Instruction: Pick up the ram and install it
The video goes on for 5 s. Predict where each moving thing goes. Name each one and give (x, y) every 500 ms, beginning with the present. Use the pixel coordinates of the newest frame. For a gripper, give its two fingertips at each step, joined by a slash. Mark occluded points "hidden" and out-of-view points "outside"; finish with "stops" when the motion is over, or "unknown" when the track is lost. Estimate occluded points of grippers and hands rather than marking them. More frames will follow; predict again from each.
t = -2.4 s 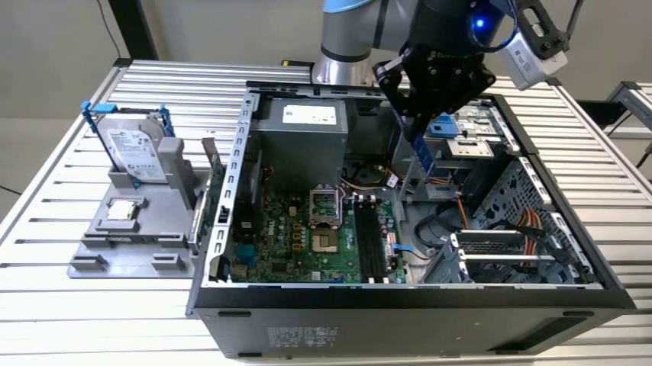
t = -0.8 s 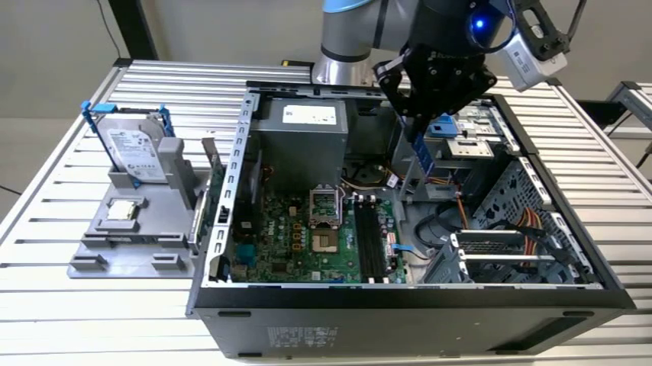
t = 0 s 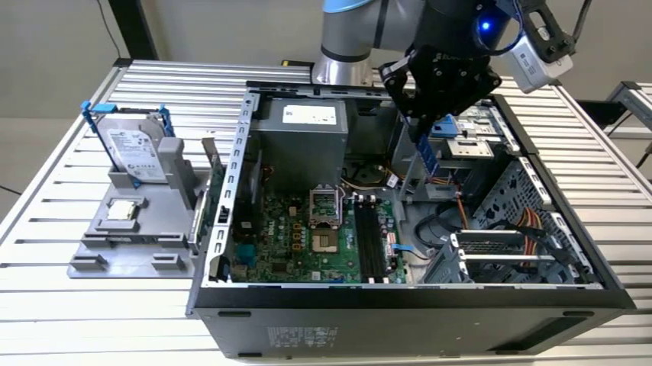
blue RAM stick: (417, 136) (417, 139) (417, 141) (417, 143) (417, 145) (416, 148) (415, 150) (415, 153) (414, 155) stops
gripper: (416, 138)/(416, 138) (418, 140)/(418, 140) (418, 143)/(418, 143) (417, 146)/(417, 146) (416, 148)/(416, 148) (416, 150)/(416, 150) (415, 152)/(415, 152) (414, 154)/(414, 154) (413, 157)/(413, 157) stops

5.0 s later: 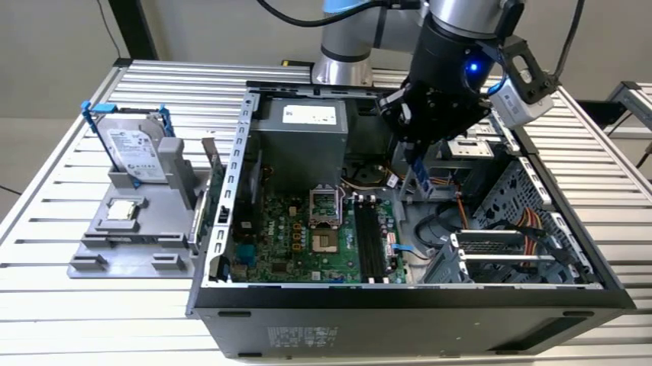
blue RAM stick: (413, 160) (412, 161) (412, 162) (411, 163) (411, 164) (410, 167) (409, 169) (409, 171) (408, 173) stops
gripper: (412, 160)/(412, 160) (412, 161)/(412, 161) (412, 161)/(412, 161) (411, 162)/(411, 162) (410, 164)/(410, 164) (409, 167)/(409, 167) (409, 170)/(409, 170) (408, 172)/(408, 172) (407, 174)/(407, 174) stops

